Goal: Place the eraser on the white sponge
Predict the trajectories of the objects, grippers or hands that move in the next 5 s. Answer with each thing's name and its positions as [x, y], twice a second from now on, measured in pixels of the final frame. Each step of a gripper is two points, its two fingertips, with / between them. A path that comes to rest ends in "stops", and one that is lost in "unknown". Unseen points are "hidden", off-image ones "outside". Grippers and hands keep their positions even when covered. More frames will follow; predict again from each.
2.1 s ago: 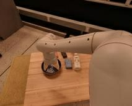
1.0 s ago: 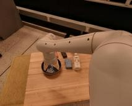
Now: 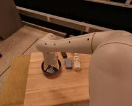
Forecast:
robot's right gripper: [46, 70]/[59, 68] [53, 58]/[65, 55] [56, 49]/[67, 46] [62, 49]/[72, 46] [61, 50]/[70, 46] [60, 51]/[69, 49] [61, 55]/[69, 53] [60, 56]/[68, 54] [60, 54]/[68, 52] [57, 52]/[66, 49] [59, 60]/[68, 57]

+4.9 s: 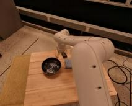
black eraser: [64, 53] [64, 53] [64, 53] [64, 53] [64, 53] [63, 53] [63, 53] hidden hidden hidden [65, 61]
robot's right gripper: [58, 59]/[67, 56] [64, 60]/[74, 57] [66, 58]/[75, 55] [63, 57]/[71, 54] [60, 57]/[67, 54] [60, 58]/[65, 56] [63, 56]/[64, 56] [65, 52]/[65, 52] [64, 54]/[64, 54] [64, 57]/[64, 57] [66, 61]/[67, 61]

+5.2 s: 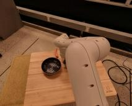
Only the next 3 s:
black eraser: [65, 61] [66, 62] [68, 62] [68, 63] [68, 63] stops
robot's right gripper: [66, 62]/[67, 62] [68, 63]/[68, 63] [69, 64]/[70, 64] [67, 65]/[73, 64] [62, 65]/[74, 63] [62, 65]/[74, 63] [59, 62]/[71, 59]

